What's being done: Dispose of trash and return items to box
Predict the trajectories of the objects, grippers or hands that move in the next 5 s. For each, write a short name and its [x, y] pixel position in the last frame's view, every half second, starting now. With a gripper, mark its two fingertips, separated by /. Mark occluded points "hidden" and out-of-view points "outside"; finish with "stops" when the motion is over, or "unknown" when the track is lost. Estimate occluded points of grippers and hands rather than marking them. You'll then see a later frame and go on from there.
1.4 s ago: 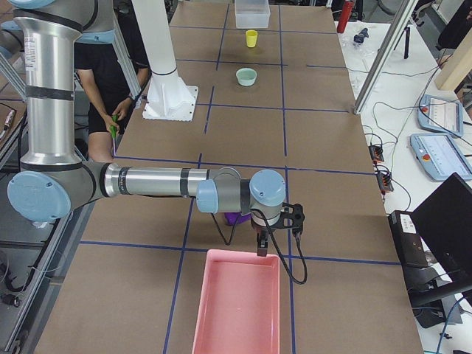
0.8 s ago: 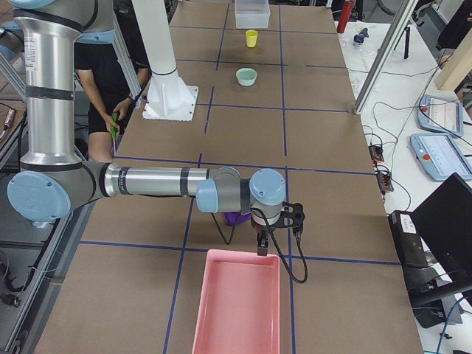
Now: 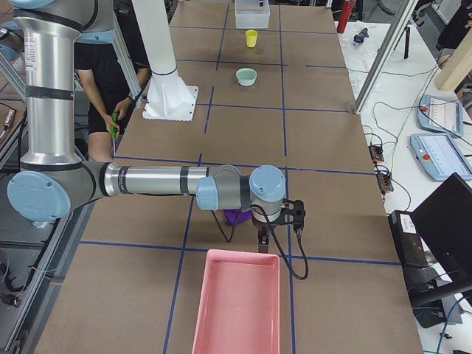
yellow cup: [251, 38] [251, 38] [251, 38] [251, 38] [251, 38] [251, 38] [251, 36] [251, 32] [250, 29] [256, 19] [261, 9]
robot's left gripper: [261, 3]/[260, 9] [251, 19]/[251, 23] [249, 24]/[250, 29] [249, 30]/[250, 35] [249, 32]/[249, 37] [250, 34]/[250, 38] [251, 37]/[251, 38] [250, 33]/[250, 33] [249, 28]/[249, 29] [254, 19]/[253, 19] [260, 5]/[260, 6]
robot's right gripper: [265, 221]/[263, 247] [265, 220]/[264, 246] [265, 220]/[264, 246] [265, 220]/[264, 246] [266, 220]/[264, 246] [266, 220]/[265, 246] [266, 219]/[265, 246] [268, 214]/[267, 240] [262, 205]/[262, 230] [253, 195]/[254, 218] [244, 190]/[247, 210]

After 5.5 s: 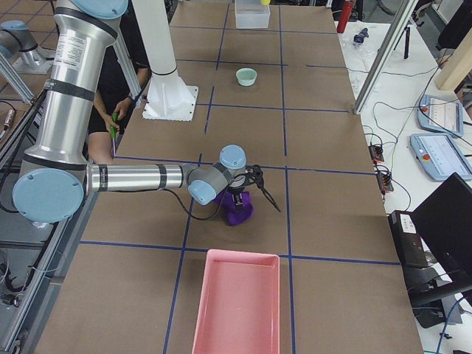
yellow cup: [265, 0] hidden hidden [261, 0] [257, 5] [254, 10] [252, 13] stops
purple cloth: [235, 207] [235, 207] [236, 203] [236, 195] [245, 192] [255, 188] [256, 204] [252, 238] [248, 272] [243, 299] [242, 316]
robot's left gripper: outside outside outside outside [255, 1]/[255, 2] [252, 11]/[252, 12] [257, 8]/[254, 12] outside/[263, 3] [264, 6]/[263, 11] [256, 27]/[256, 30] [253, 36]/[253, 39]
robot's right gripper: [234, 189]/[239, 208] [229, 193]/[233, 208] [228, 200]/[229, 203] [232, 185]/[232, 186] [241, 171]/[241, 173] [249, 175]/[249, 177] [255, 180]/[255, 182] [259, 200]/[260, 202] [246, 259]/[247, 262] [234, 302]/[235, 304] [240, 297]/[244, 312]

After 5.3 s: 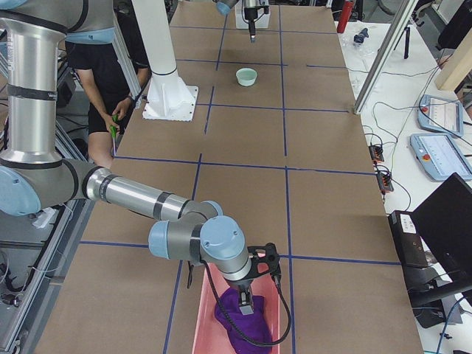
pale green bowl: [246, 77] [246, 77] [246, 77] [246, 77] [247, 76] [247, 76] [249, 73] [257, 61] [264, 50] [270, 40] [275, 27]
robot's left gripper: [251, 42]/[252, 45] [245, 53]/[247, 57] [245, 61]/[247, 66] [243, 67]/[245, 74] [243, 71]/[245, 76] [244, 74]/[244, 76] [245, 73]/[245, 73] [255, 60]/[255, 60] [262, 48]/[262, 49] [268, 38]/[268, 38] [275, 28]/[275, 28]
robot's right gripper: [246, 276]/[250, 305] [256, 244]/[257, 272] [262, 214]/[261, 239] [265, 201]/[263, 226] [264, 200]/[263, 225] [264, 200]/[263, 225] [263, 201]/[262, 226] [261, 204]/[260, 229] [258, 203]/[258, 228] [263, 198]/[262, 223] [267, 203]/[267, 228]

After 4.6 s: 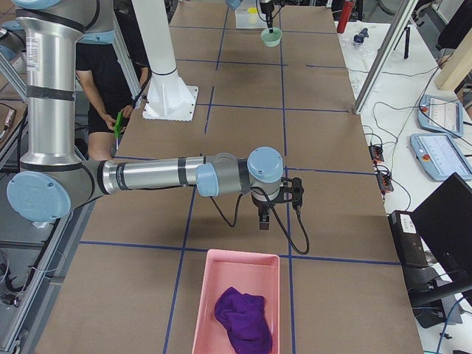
pale green bowl: [271, 37] [276, 24] hidden hidden [260, 0] [255, 0] [253, 2] [253, 5] stops
robot's left gripper: [269, 36]/[269, 36] [276, 24]/[276, 24] [276, 6]/[276, 6] outside outside outside outside outside outside outside outside

